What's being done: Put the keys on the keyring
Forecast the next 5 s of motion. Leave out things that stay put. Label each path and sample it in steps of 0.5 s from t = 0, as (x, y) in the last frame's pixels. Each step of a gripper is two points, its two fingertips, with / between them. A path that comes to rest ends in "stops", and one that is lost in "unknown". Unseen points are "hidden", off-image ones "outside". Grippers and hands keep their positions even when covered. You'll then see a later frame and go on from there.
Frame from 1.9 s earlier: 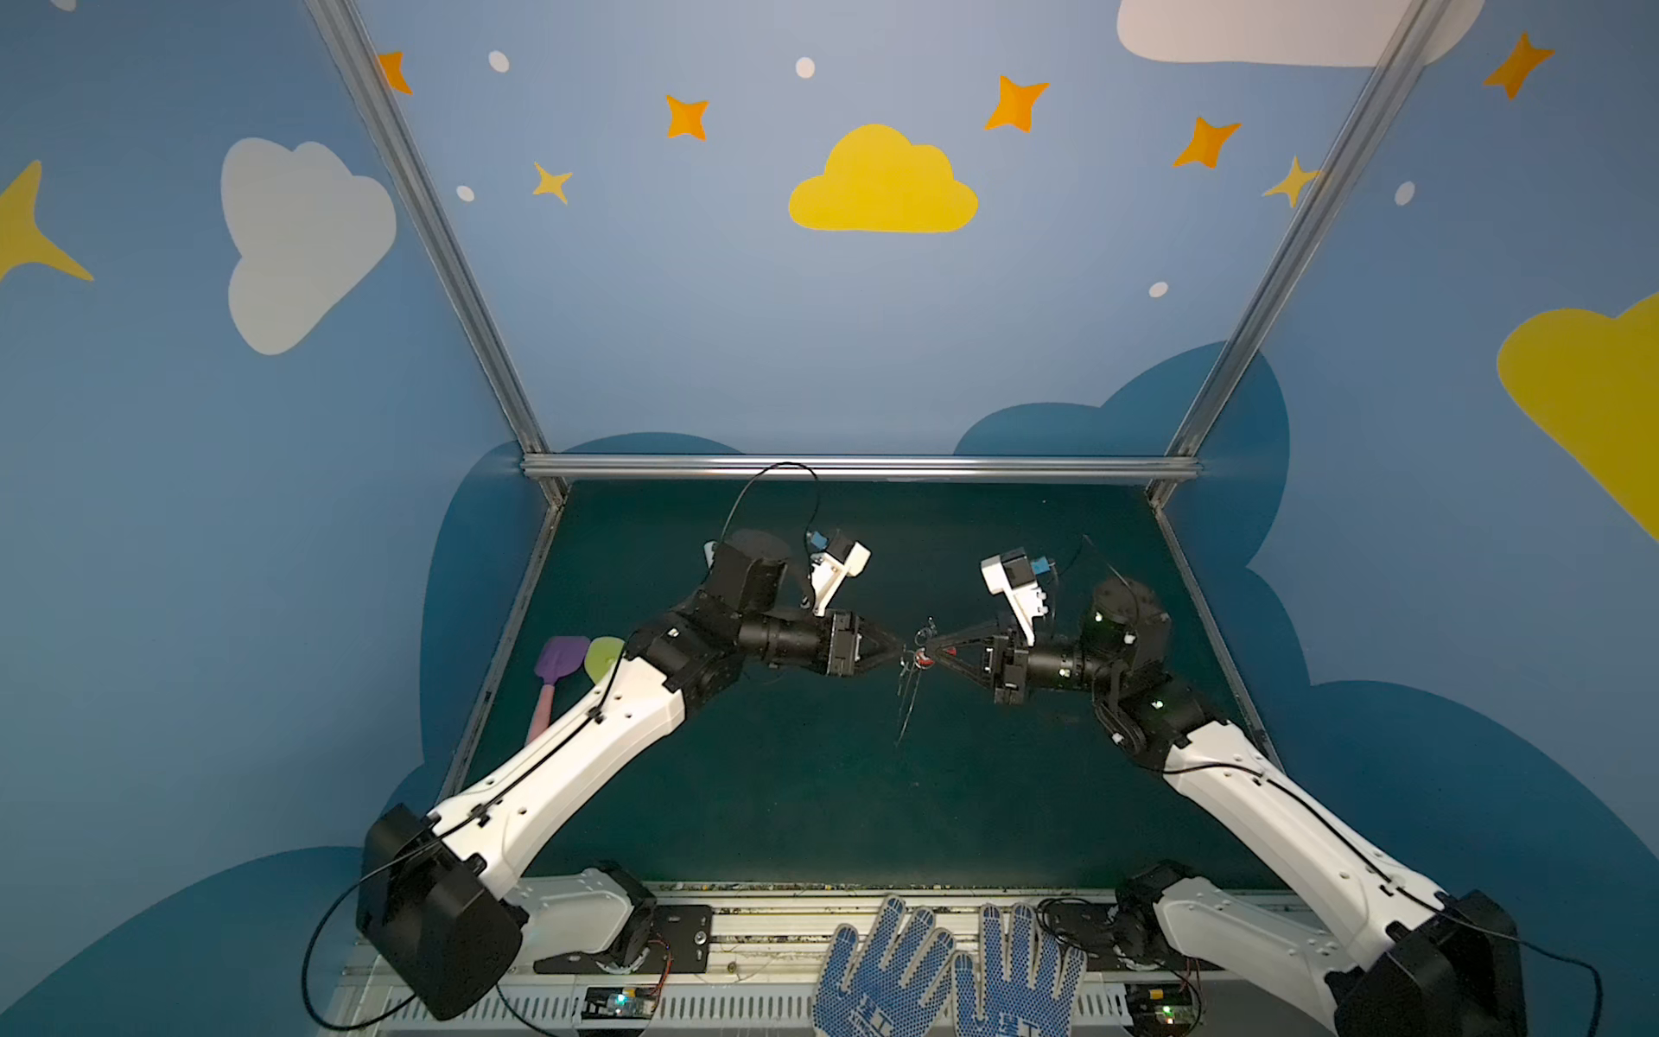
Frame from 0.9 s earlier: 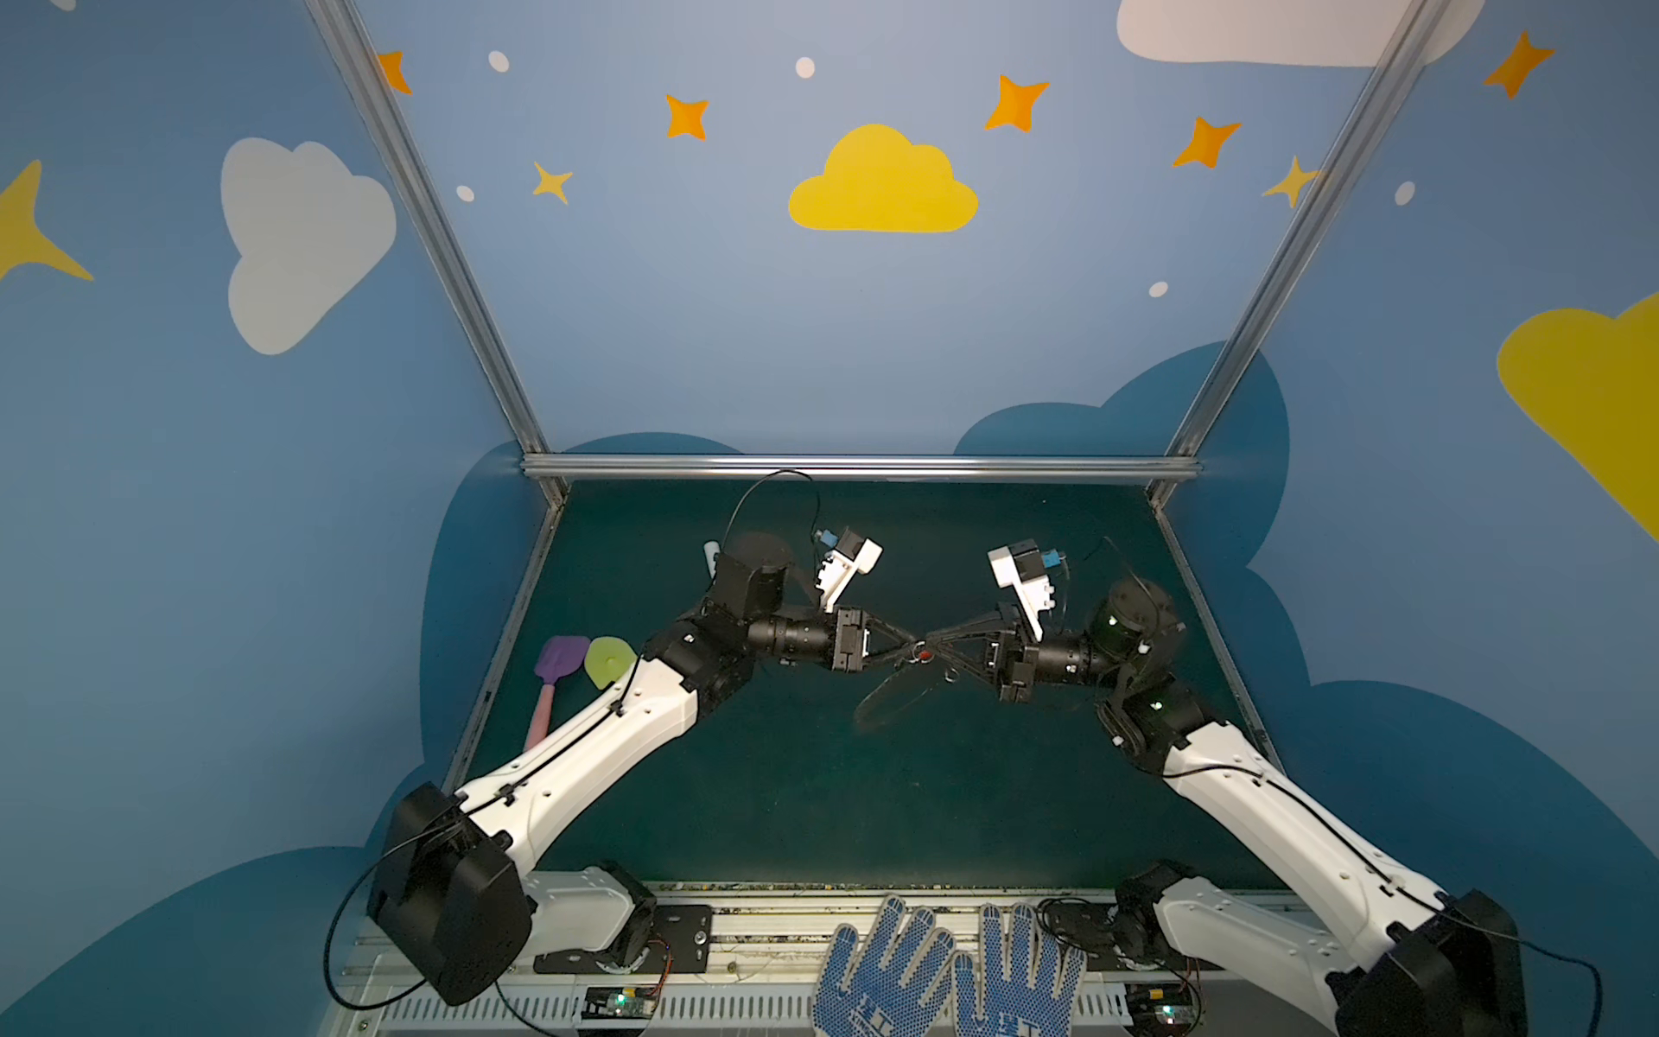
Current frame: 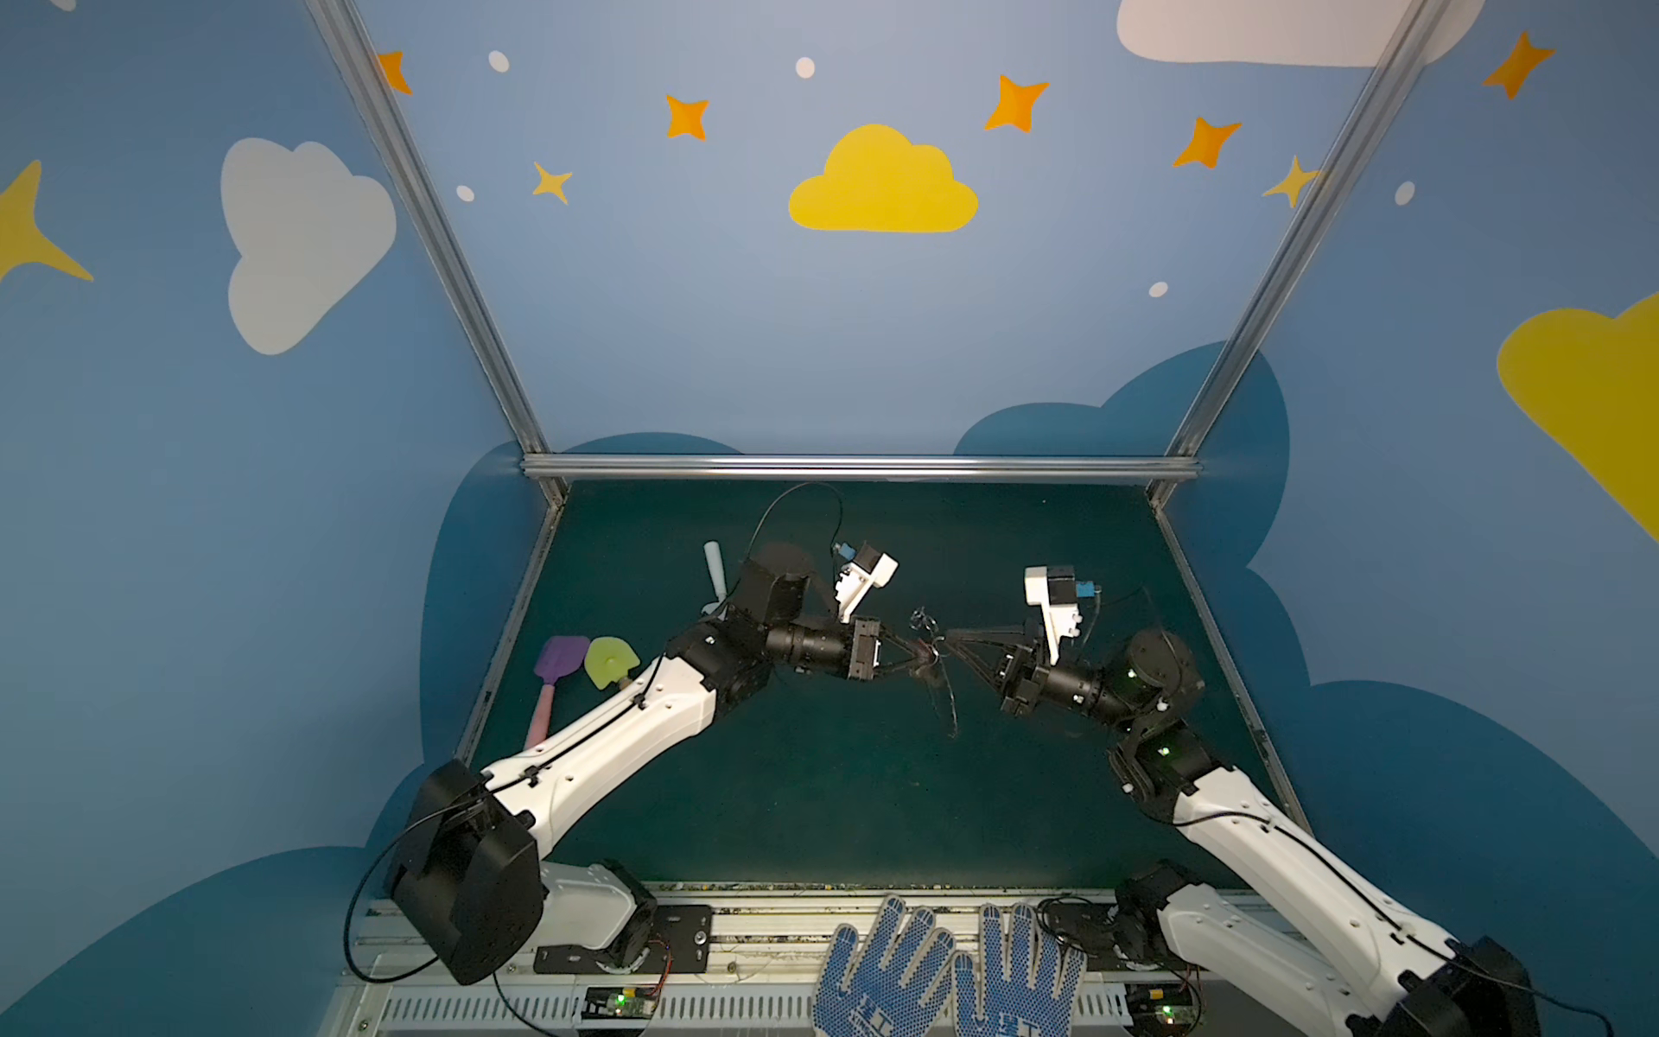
grey metal keyring plate: (943, 677) (949, 671) (935, 679) (921, 686) (916, 691) (939, 688) (938, 693) (910, 682) stops
right gripper: (943, 630)/(943, 640) (957, 625)/(957, 635) (948, 628)/(948, 638) (940, 630)/(940, 641) (935, 632)/(936, 642) (948, 626)/(950, 637) (966, 623)/(965, 637) (964, 629)/(962, 648) (944, 635)/(941, 660) (935, 648)/(932, 669) (926, 652)/(922, 670)

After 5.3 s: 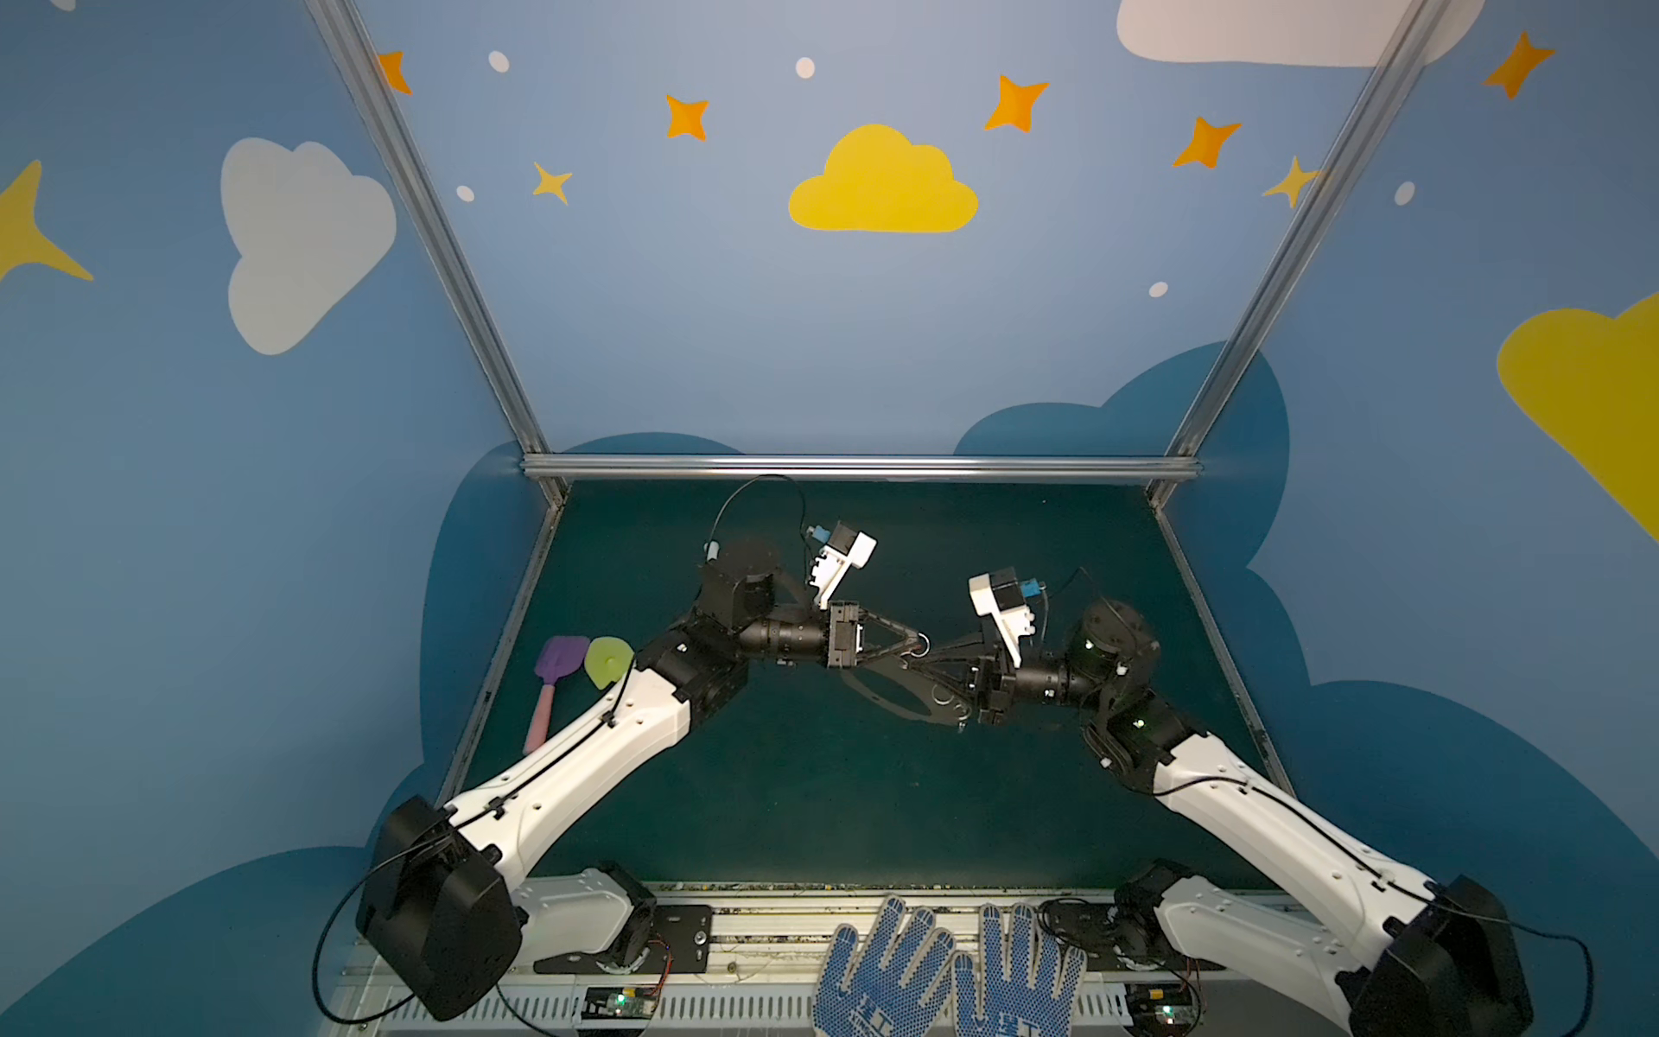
grey metal keyring plate: (905, 690) (905, 682) (888, 656) (892, 649) (882, 639) (886, 634) (902, 618) (902, 601) (900, 586) (886, 603) (865, 645)
red-headed key: (912, 658) (908, 656) (890, 630) (876, 614) (879, 615) (887, 615) (901, 596) (905, 581) (912, 578) (929, 627) (896, 668)
left gripper: (920, 638)/(920, 646) (915, 630)/(915, 638) (896, 611)/(896, 619) (875, 594)/(877, 602) (871, 579)/(873, 588) (852, 586)/(855, 597) (841, 610)/(843, 620) (863, 617)/(863, 627) (868, 604)/(868, 612) (859, 597)/(859, 605) (849, 619)/(849, 627)
right gripper: (920, 653)/(915, 669) (942, 648)/(937, 679) (956, 657)/(951, 675) (930, 658)/(917, 680) (913, 644)/(900, 666) (919, 639)/(916, 647) (934, 619)/(934, 627) (936, 612)/(936, 620) (933, 607)/(933, 614) (958, 642)/(956, 652) (987, 664)/(984, 675)

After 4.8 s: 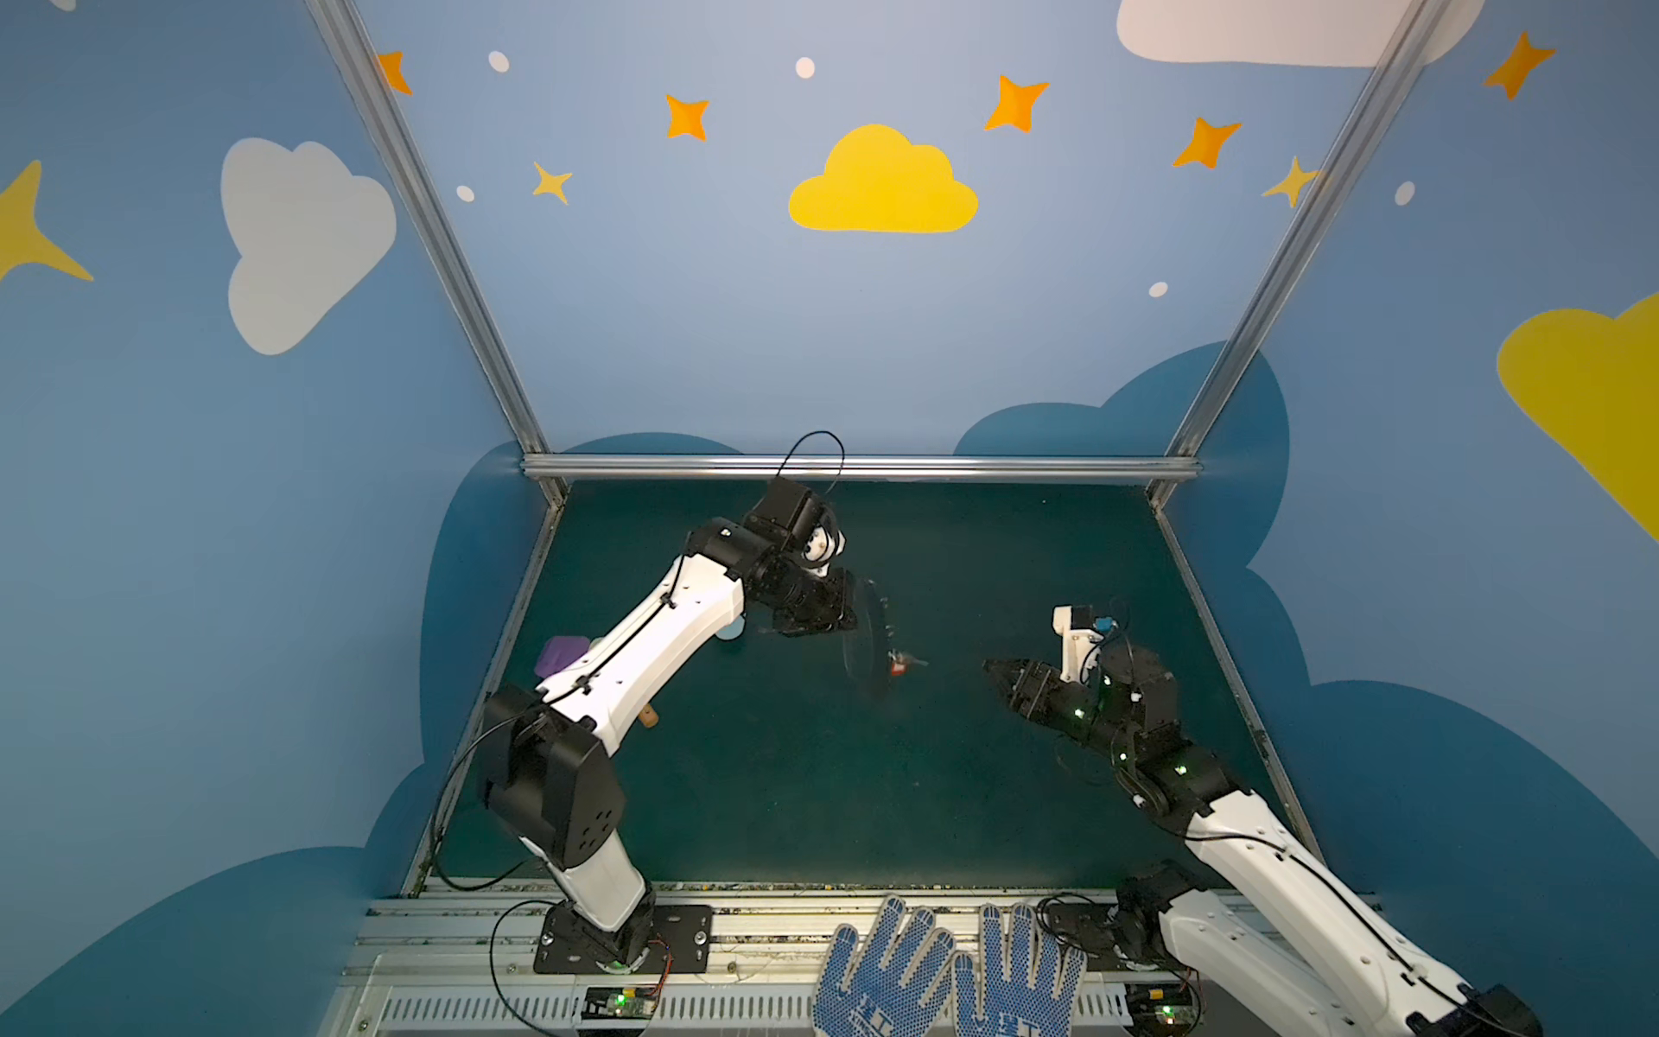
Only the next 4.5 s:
grey metal keyring plate: (868, 638) (859, 658) (865, 659) (920, 629) (899, 663) (867, 694) (850, 709) stops
red-headed key: (900, 664) (888, 677) (893, 681) (948, 653) (936, 675) (915, 684) stops
left gripper: (850, 614)/(850, 622) (848, 628)/(846, 636) (857, 628)/(854, 636) (907, 598)/(905, 606) (881, 634)/(877, 642) (849, 670)/(844, 677) (809, 670)/(802, 680) (747, 619)/(742, 637) (708, 640)/(705, 659) (697, 653)/(695, 671)
right gripper: (988, 661)/(985, 671) (985, 670)/(983, 681) (985, 674)/(982, 684) (998, 679)/(996, 689) (1007, 679)/(1005, 690) (1011, 679)/(1008, 690) (997, 670)/(995, 685) (1025, 640)/(1020, 662) (1049, 645)/(1046, 665) (1050, 646)/(1047, 664)

